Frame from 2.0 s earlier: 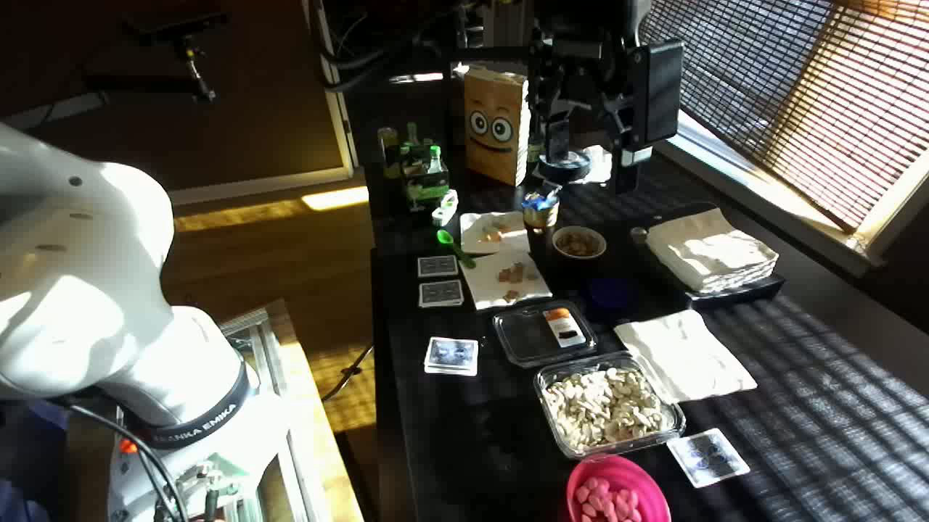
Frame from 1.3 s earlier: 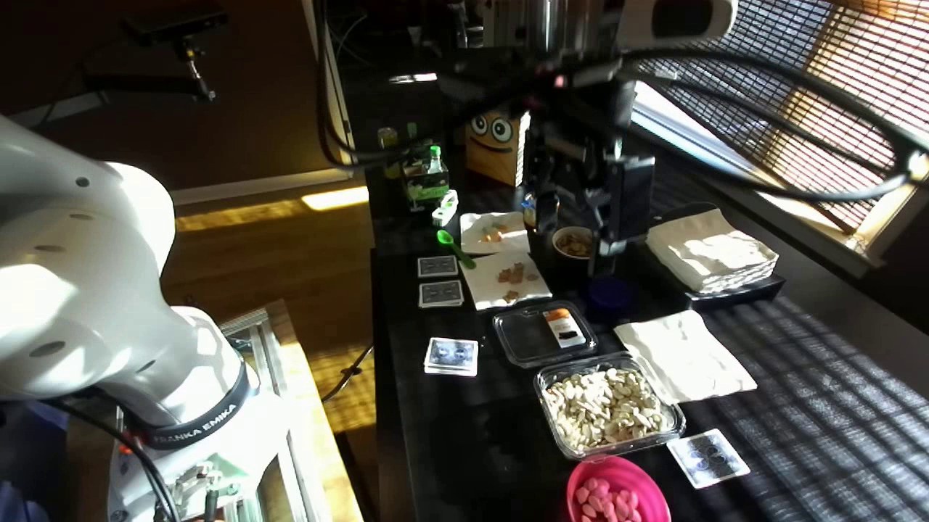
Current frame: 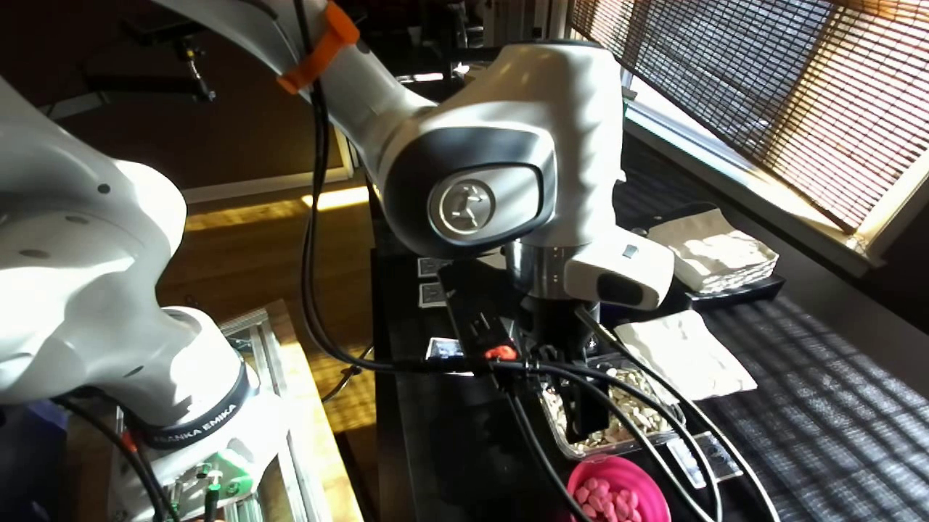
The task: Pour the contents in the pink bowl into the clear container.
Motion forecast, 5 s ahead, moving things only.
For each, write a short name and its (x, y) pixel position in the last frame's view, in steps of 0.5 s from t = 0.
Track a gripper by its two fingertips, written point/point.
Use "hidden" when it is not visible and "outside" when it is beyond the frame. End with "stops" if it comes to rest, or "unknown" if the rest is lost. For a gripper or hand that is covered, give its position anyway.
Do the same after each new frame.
gripper: (579, 437)/(544, 378) (578, 488)/(549, 419) outside/(556, 448) outside/(579, 470) outside/(604, 487) outside/(623, 514) outside outside outside outside outside

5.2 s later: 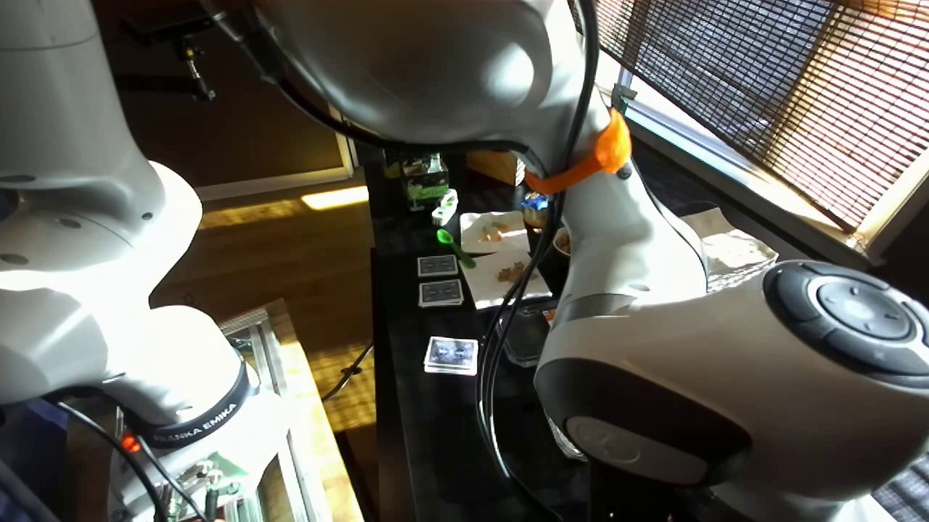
gripper: outside outside/(661, 513) outside/(648, 520) outside outside outside outside outside outside outside outside

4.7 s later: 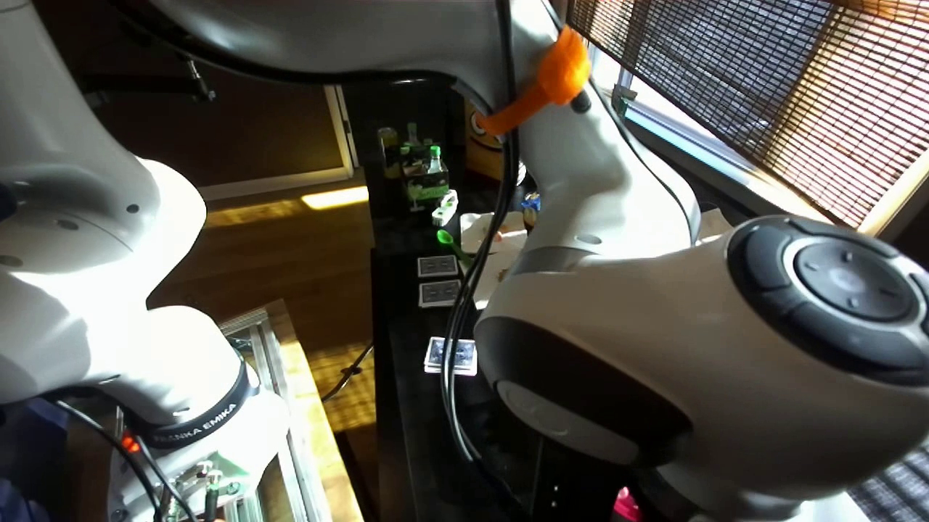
pink bowl: (669, 494) (665, 490) (666, 485) (673, 450) (686, 421) (697, 402) (702, 392) (700, 384) (698, 375) (699, 368) (703, 363)
gripper: outside outside outside (666, 492)/(666, 489) (686, 455)/(685, 452) (724, 437)/(722, 434) (724, 429)/(722, 426) (731, 413)/(728, 411) (733, 382)/(730, 381) (738, 375)/(736, 375) (742, 363)/(739, 363)

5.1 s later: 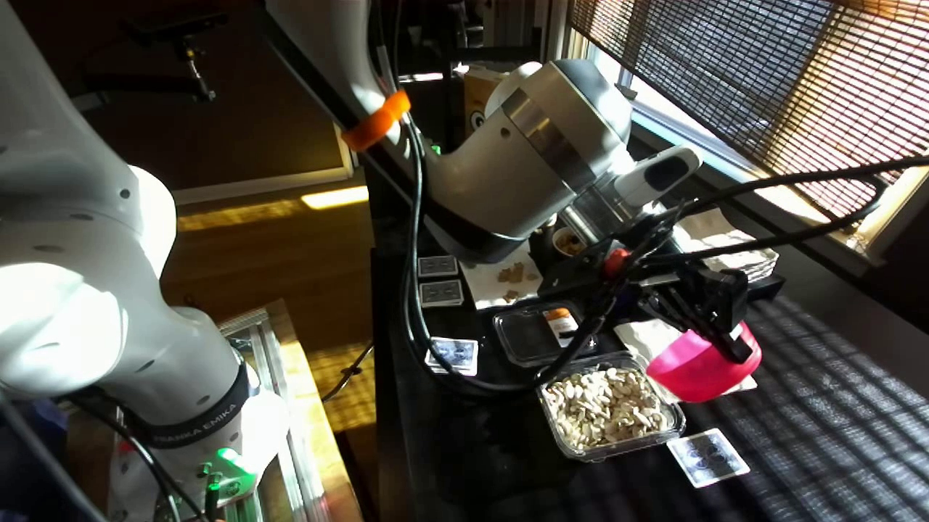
pink bowl: (704, 361) (700, 356) (706, 357) (708, 350) (707, 343) (705, 336) (703, 329) (703, 329) (697, 337) (690, 347) (684, 357)
gripper: (744, 355)/(742, 355) (739, 343)/(736, 343) (743, 336)/(741, 337) (734, 326)/(732, 327) (738, 307)/(736, 309) (731, 294)/(729, 295) (729, 291)/(727, 293) (726, 289)/(724, 291) (722, 287)/(721, 289) (715, 294)/(713, 296) (713, 329)/(710, 330)

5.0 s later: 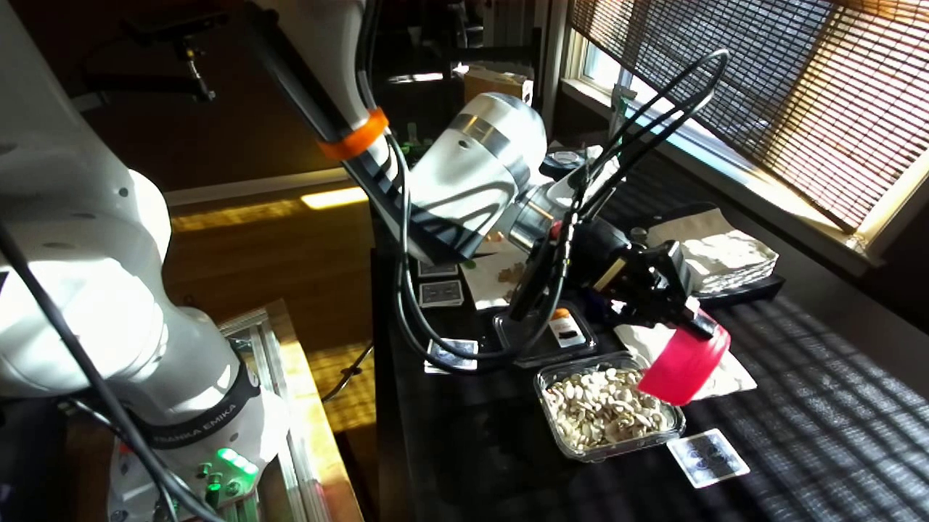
pink bowl: (684, 357) (665, 370) (648, 380) (643, 369) (639, 360) (640, 361) (646, 382) (654, 409) (684, 435) (703, 478) (706, 505)
gripper: (713, 329)/(710, 330) (708, 361)/(705, 362) (683, 386)/(680, 386) (666, 390)/(664, 388) (655, 389)/(654, 387) (650, 396)/(650, 393) (645, 416)/(644, 413) (643, 447)/(644, 444) (660, 470)/(662, 468) (671, 509)/(673, 507) outside

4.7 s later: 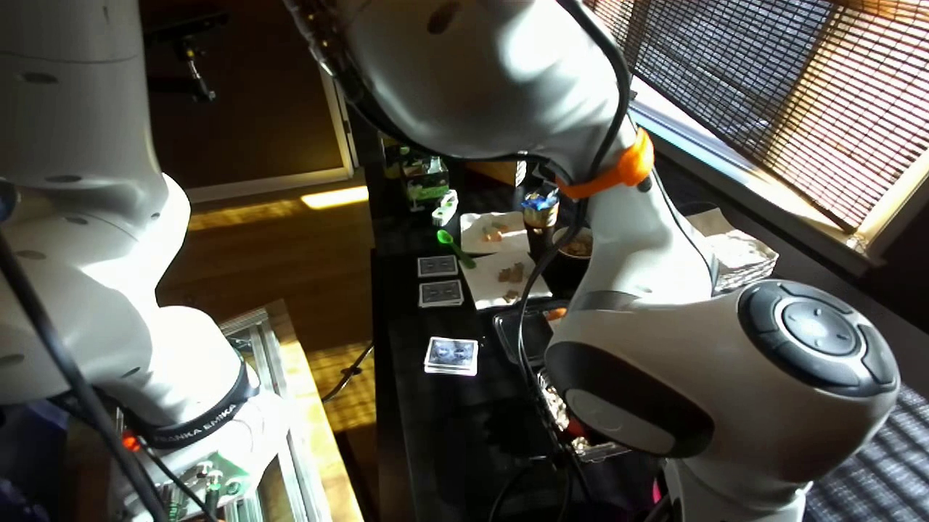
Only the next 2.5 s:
pink bowl: (705, 494) (707, 513) stops
gripper: outside outside outside outside/(768, 512) (753, 511)/(752, 431) (719, 436)/(691, 367)

